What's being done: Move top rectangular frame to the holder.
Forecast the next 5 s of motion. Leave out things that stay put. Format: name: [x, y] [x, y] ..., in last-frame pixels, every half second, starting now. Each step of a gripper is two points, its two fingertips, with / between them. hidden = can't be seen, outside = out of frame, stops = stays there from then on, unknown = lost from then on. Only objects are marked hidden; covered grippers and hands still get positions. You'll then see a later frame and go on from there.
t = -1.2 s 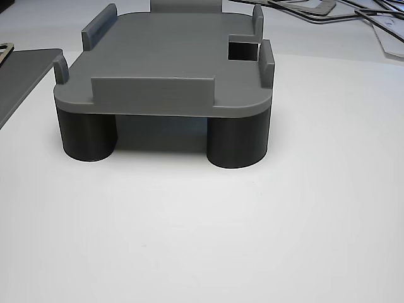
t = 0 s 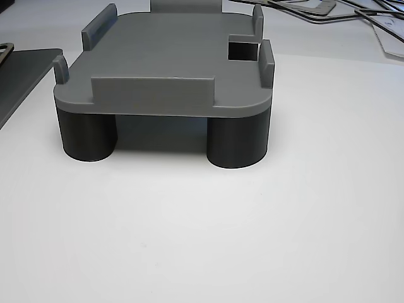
rectangular frame with adhesive backing: [2, 54] [2, 54] [2, 54] [2, 54] [2, 54] [2, 53] [2, 53] hidden hidden [186, 5] [181, 12]
black robot gripper: outside outside outside outside outside outside outside outside outside [93, 35]/[103, 34] [87, 41]/[98, 39]

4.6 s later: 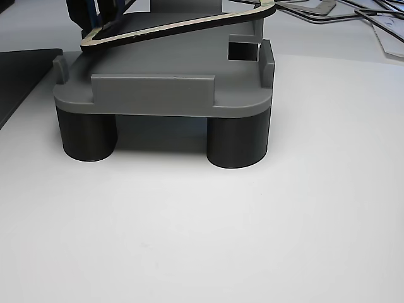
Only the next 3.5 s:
rectangular frame with adhesive backing: [186, 5] [180, 13] [174, 22] [171, 30] [172, 40] [172, 47] stops
black robot gripper: [93, 35]/[103, 34] [86, 42]/[96, 41] [78, 49]/[90, 47] [70, 53]/[88, 51] [63, 54]/[92, 52] [59, 55]/[95, 52] outside outside

